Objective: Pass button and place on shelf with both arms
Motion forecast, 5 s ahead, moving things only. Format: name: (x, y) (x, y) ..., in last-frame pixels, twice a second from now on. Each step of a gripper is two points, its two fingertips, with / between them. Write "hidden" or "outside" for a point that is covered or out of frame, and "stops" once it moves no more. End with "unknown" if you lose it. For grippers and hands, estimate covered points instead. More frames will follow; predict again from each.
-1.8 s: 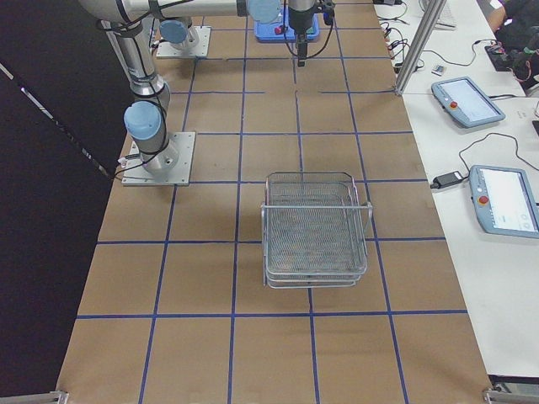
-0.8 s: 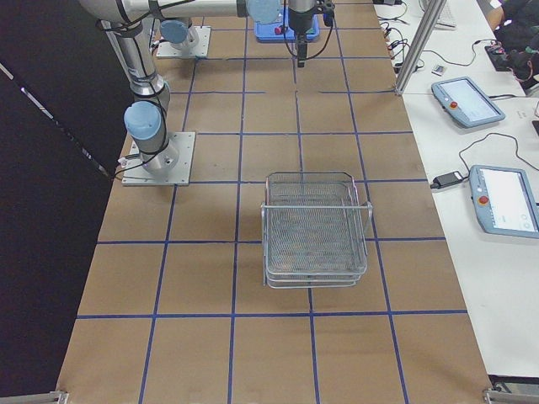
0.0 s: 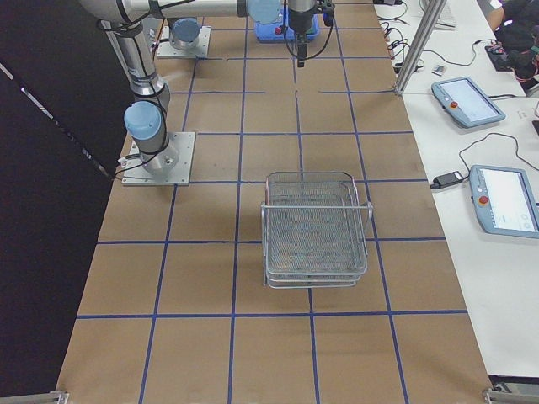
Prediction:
red-capped push button: (282, 30) (282, 30) (282, 30) (282, 29) (282, 28) (281, 22) (280, 12) (279, 3) stops
robot's left gripper: outside/(290, 4) (280, 16)/(285, 24) (274, 24)/(281, 31) (277, 26)/(284, 32) (279, 29)/(281, 32) (285, 16)/(288, 18) (287, 4)/(290, 2) (281, 7)/(282, 0) stops
robot's right gripper: (298, 49)/(301, 66) (298, 48)/(300, 65) (298, 48)/(300, 65) (299, 48)/(301, 65) (299, 48)/(301, 65) (296, 49)/(298, 66) (295, 45)/(297, 61) (293, 32)/(295, 49) stops

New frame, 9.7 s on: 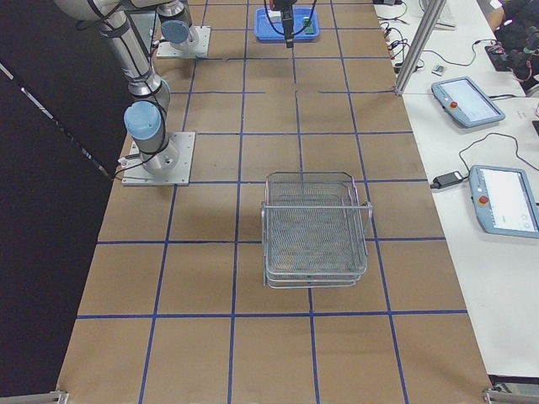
robot's right gripper: (289, 30)/(291, 47) (289, 30)/(290, 47) (290, 30)/(289, 47) (296, 28)/(295, 49) (306, 24)/(302, 52) outside/(299, 29) outside/(287, 14) outside/(281, 11) outside/(287, 10) outside/(285, 9) outside/(282, 1)

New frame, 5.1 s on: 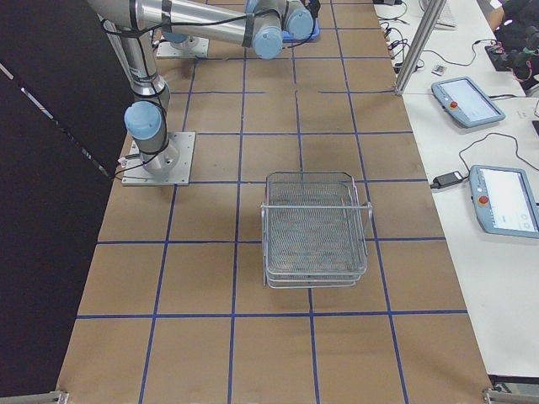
red-capped push button: hidden hidden hidden hidden hidden (296, 58) (293, 115) (299, 161) (324, 186) (338, 201) (337, 201)
robot's left gripper: (279, 4)/outside (279, 4)/outside (279, 5)/outside (279, 9)/outside (293, 10)/outside outside outside outside outside stops
robot's right gripper: outside/(282, 1) outside/(285, 1) outside/(290, 6) outside/(294, 9) (293, 11)/(296, 23) (301, 51)/(305, 61) (301, 109)/(302, 120) (309, 164)/(308, 176) (315, 154)/(313, 177) (310, 137)/(308, 164) (298, 82)/(302, 106)

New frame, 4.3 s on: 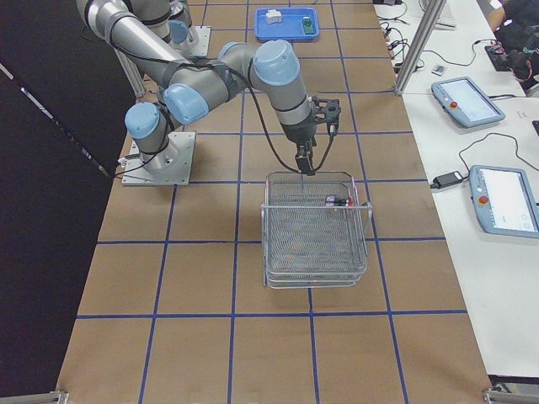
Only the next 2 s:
robot's right gripper: (314, 147)/(312, 173) (300, 107)/(301, 132) (293, 54)/(298, 76) (284, 37)/(284, 57) (284, 46)/(283, 63)

